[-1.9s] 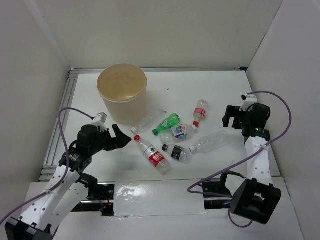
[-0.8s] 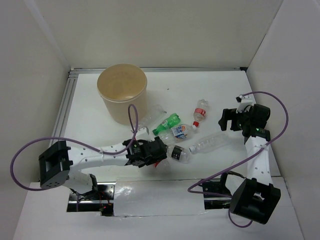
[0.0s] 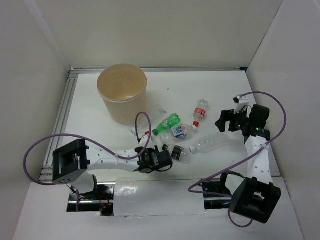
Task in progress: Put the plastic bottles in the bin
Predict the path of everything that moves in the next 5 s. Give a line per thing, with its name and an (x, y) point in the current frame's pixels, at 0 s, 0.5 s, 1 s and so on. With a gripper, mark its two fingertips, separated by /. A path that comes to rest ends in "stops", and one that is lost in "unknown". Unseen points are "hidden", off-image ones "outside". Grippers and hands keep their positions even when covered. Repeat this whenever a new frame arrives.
large red-label water bottle: (155, 151) (167, 126) (114, 71) (121, 89) (131, 89) (134, 90) stops
clear bottle with blue cap: (210, 143) (210, 143) (210, 143) (210, 143) (210, 143) (209, 140) (201, 121) (164, 75) (133, 80) (125, 93) (124, 97)
robot's left gripper: (154, 165)/(160, 162) (164, 141)/(173, 140) (115, 83)/(122, 79) (108, 82)/(123, 75) (138, 102)/(156, 104) (147, 148)/(164, 152) (154, 164)/(171, 164) (151, 173)/(166, 170) (155, 174)/(170, 170) (161, 171)/(175, 165) (170, 162)/(182, 153)
robot's right gripper: (216, 123)/(230, 120) (216, 124)/(220, 122) (210, 129)/(219, 122) (202, 135)/(209, 122) (201, 149)/(199, 132) (207, 153)/(205, 140) (201, 125)/(201, 112) (149, 81)/(152, 68) (118, 76)/(121, 64) (127, 69)/(134, 57) (207, 99)/(217, 90)

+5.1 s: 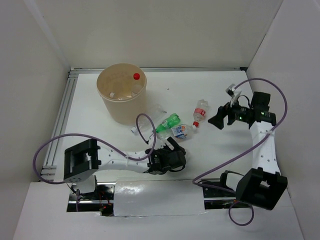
small black-label bottle: (177, 152) hidden hidden hidden (173, 148) (172, 148) (171, 146) (172, 147) (175, 147) (178, 150) (137, 86)
robot's left gripper: (170, 159)/(183, 149) (175, 157)/(186, 147) (180, 157)/(187, 149) (173, 161)/(185, 151) (169, 162)/(180, 151) (175, 158)/(185, 146) (165, 156)/(175, 144) (164, 154)/(173, 141) (169, 151)/(174, 143) (170, 148)/(179, 143) (122, 87)/(132, 79)
robot's right gripper: (208, 120)/(218, 111) (209, 127)/(218, 118) (208, 128)/(218, 118) (208, 129)/(217, 119) (208, 129)/(217, 119) (208, 129)/(217, 119) (208, 129)/(217, 119) (208, 129)/(217, 119) (208, 130)/(216, 120) (211, 128)/(212, 127) (205, 134)/(209, 124)

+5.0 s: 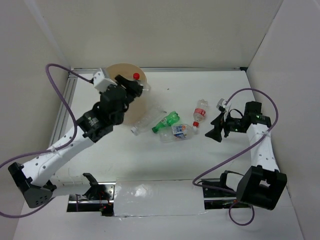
bottle with blue and orange label: (177, 133) (177, 133) (177, 133) (167, 114) (145, 76) (120, 82) (122, 91) (123, 93) (123, 94) (123, 94) hidden
green bottle: (166, 121) (166, 121) (166, 121) (166, 121) (166, 121) (166, 121) (166, 121) hidden hidden (168, 119) (161, 92)
robot's left gripper: (126, 89)/(136, 82) (100, 82)/(113, 72) (123, 108)/(142, 107) (133, 149)/(151, 151) (134, 163)/(151, 165) (140, 167)/(157, 171) (152, 145)/(168, 151) (164, 115)/(179, 121) (164, 114)/(176, 121) (168, 120)/(176, 125) (170, 94)/(181, 98)
robot's right gripper: (205, 134)/(210, 123) (188, 139)/(190, 123) (180, 137)/(180, 122) (183, 139)/(181, 129) (158, 83)/(161, 68) (117, 88)/(119, 70) (181, 52)/(182, 51) (209, 102)/(221, 100) (216, 106)/(228, 105) (215, 111)/(226, 110) (211, 107)/(224, 107)

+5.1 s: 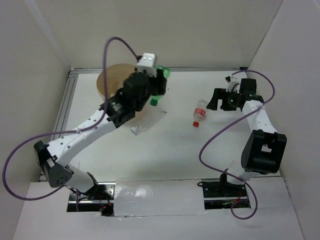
green bottle: (159, 85) (130, 72) hidden (129, 95) stops
small red-label cola bottle: (200, 113) (200, 112) (200, 111) (184, 90) (137, 61) (116, 86) (118, 92) stops
clear bottle with white cap: (149, 120) (149, 120) (149, 120) (149, 120) (149, 120) (149, 120) (149, 120) hidden hidden (153, 121) (162, 100)
robot's left gripper: (154, 77)/(166, 79) (112, 68)/(127, 65) (137, 87)/(156, 92) (144, 146)/(160, 152) (139, 161)/(156, 161) (140, 153)/(157, 156) (154, 116)/(169, 123) (151, 111)/(163, 119) (148, 112)/(158, 121) (153, 117)/(160, 123) (154, 78)/(167, 81)
robot's right gripper: (208, 107)/(221, 107) (194, 110)/(208, 110) (197, 110)/(205, 110) (188, 74)/(195, 71) (133, 60)/(138, 52) (132, 67)/(141, 60) (200, 88)/(209, 85) (206, 119)/(215, 115) (207, 123)/(216, 120) (208, 124)/(215, 120) (211, 123)/(213, 122)

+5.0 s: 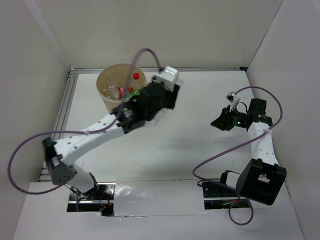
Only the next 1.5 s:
clear bottle with white cap: (165, 103) (127, 78) (124, 86) (125, 89)
robot's left gripper: (165, 89)/(177, 94) (117, 65)/(130, 63) (117, 68)/(134, 65) (112, 95)/(130, 96)
robot's right gripper: (211, 123)/(213, 122) (211, 124)/(213, 123) (207, 127)/(217, 120) (212, 123)/(224, 119)

